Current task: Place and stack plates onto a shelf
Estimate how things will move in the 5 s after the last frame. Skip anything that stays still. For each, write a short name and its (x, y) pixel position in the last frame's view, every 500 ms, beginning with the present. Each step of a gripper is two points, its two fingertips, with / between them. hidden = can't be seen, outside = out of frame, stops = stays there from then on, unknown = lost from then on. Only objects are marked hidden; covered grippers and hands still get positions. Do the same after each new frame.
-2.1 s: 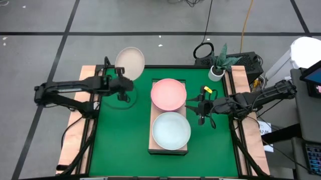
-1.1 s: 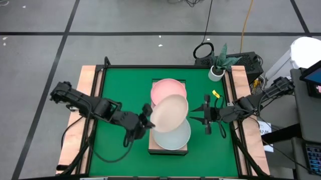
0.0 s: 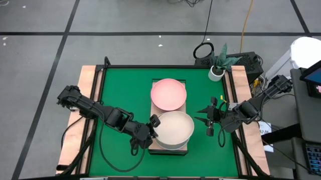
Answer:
robot's left gripper: (158, 135)/(157, 136) (159, 132)/(156, 137) (151, 131)/(148, 137) (138, 115)/(138, 118) (130, 110)/(130, 110) (132, 112)/(132, 112) (131, 113)/(131, 113) (128, 112)/(128, 112) (126, 110)/(126, 110) (125, 110)/(125, 110) (126, 107)/(126, 107)
robot's right gripper: (194, 117)/(195, 113) (194, 117)/(195, 112) (192, 116)/(193, 112) (189, 109)/(190, 106) (193, 103)/(193, 103) (194, 107)/(194, 107) (196, 110)/(196, 110) (198, 110)/(198, 110) (199, 110)/(199, 110) (201, 108)/(201, 108) (201, 107)/(201, 107)

